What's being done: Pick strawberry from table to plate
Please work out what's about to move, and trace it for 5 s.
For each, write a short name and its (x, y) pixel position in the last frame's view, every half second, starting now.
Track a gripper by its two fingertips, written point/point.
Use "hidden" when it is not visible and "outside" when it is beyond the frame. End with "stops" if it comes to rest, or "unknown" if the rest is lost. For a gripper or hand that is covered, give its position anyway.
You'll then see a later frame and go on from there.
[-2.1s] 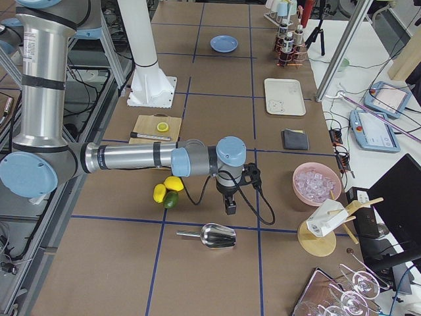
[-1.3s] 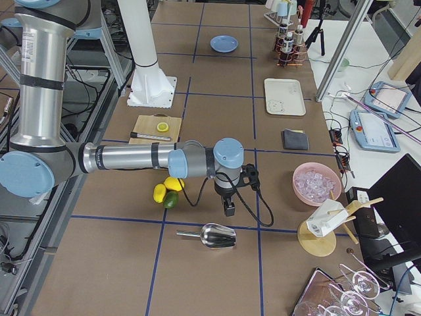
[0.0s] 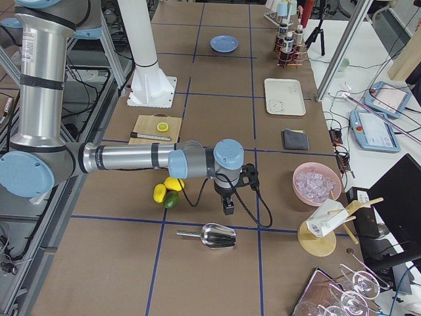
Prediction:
blue plate: (224, 43) (224, 43) (224, 43) (224, 43) (224, 43) (224, 43) (224, 43) (224, 44) (226, 44) (227, 45) (226, 64)
robot's left gripper: (236, 0)/(233, 4) (232, 20)/(226, 22) (229, 30)/(224, 32) (229, 34)/(224, 36) (229, 36)/(225, 38) (229, 37)/(226, 38) (228, 38)/(226, 39) (228, 39)/(226, 40) (227, 40)/(227, 40) (231, 41)/(230, 41) (221, 67)/(222, 67)

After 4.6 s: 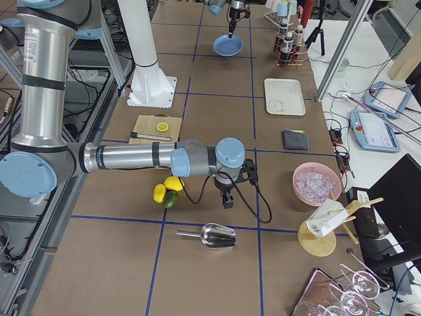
blue plate: (228, 45) (225, 70) (223, 93) stops
robot's left gripper: (229, 44)/(229, 44) (219, 74)/(219, 74) (216, 85)/(216, 86) (216, 85)/(216, 86) (214, 82)/(218, 84) (214, 79)/(217, 81) stops
robot's right gripper: (220, 182)/(225, 203) (219, 183)/(224, 204) (218, 183)/(223, 205) (218, 183)/(223, 205) (216, 179)/(222, 200) (219, 167)/(221, 186) (220, 162)/(220, 179) (219, 167)/(219, 183) (218, 170)/(219, 185) (218, 173)/(218, 184) (218, 173)/(218, 178)

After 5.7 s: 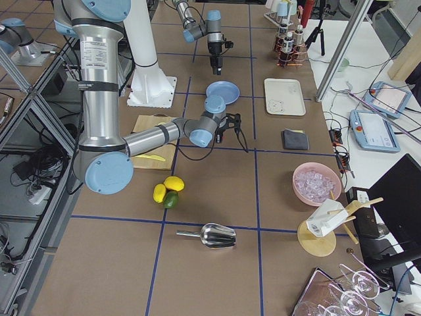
robot's left gripper: (217, 73)/(220, 73) (224, 59)/(228, 60) (229, 47)/(233, 47) (229, 45)/(234, 45) (229, 46)/(234, 46) (229, 46)/(234, 46) (229, 45)/(233, 46) (230, 40)/(231, 42) (239, 19)/(237, 24) outside/(235, 4) outside/(227, 1)
robot's right gripper: (220, 129)/(220, 134) (219, 99)/(218, 104) (224, 87)/(222, 91) (224, 90)/(222, 93) (223, 93)/(221, 97) (223, 91)/(219, 98) (224, 87)/(218, 97) (222, 104)/(219, 117) (231, 132)/(232, 148) (240, 159)/(245, 178) (238, 169)/(243, 189)

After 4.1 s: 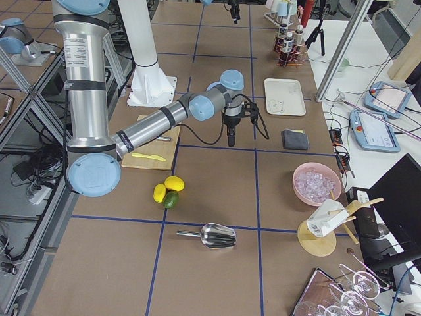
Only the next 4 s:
robot's left gripper: (240, 17)/(237, 21) outside/(234, 3) outside/(226, 1) outside outside outside stops
robot's right gripper: (232, 136)/(234, 152) (241, 161)/(245, 180) (237, 169)/(242, 189) (232, 174)/(236, 194) (227, 177)/(231, 197) (224, 176)/(227, 197) stops

